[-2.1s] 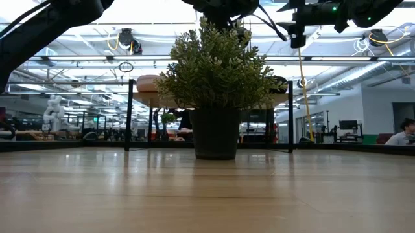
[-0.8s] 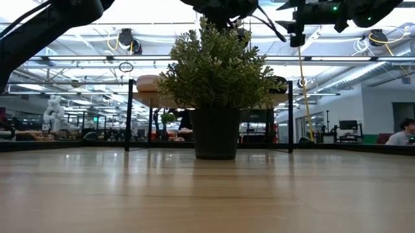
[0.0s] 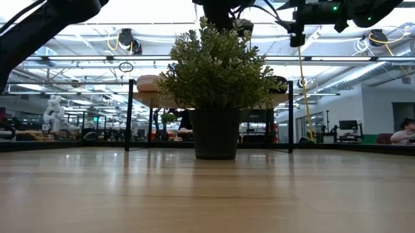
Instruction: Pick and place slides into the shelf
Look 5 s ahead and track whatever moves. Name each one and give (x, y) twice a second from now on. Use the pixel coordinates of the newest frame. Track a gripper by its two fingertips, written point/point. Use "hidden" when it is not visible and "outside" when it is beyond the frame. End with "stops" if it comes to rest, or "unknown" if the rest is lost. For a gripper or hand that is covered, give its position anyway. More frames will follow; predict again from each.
robot's left gripper: (224, 65)/(228, 71) (224, 63)/(228, 69) (221, 64)/(226, 70) (220, 43)/(225, 49) outside/(209, 1) outside outside outside stops
robot's right gripper: (276, 10)/(275, 20) (277, 7)/(276, 17) (277, 7)/(276, 17) (276, 7)/(275, 17) outside outside/(261, 10) (259, 29)/(256, 42) (239, 39)/(238, 50) (240, 56)/(240, 65) (239, 63)/(239, 70) (238, 65)/(238, 72)

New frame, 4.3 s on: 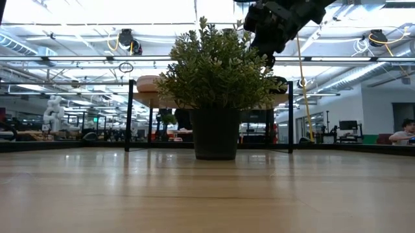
robot's left gripper: outside outside outside outside outside outside outside outside (91, 39)/(82, 22) (88, 63)/(79, 49) (89, 73)/(80, 60)
robot's right gripper: (239, 59)/(239, 67) (238, 66)/(239, 72) (236, 73)/(236, 80) (233, 75)/(234, 81) (235, 76)/(236, 82) (240, 26)/(239, 37) outside outside outside outside (337, 21)/(337, 21)

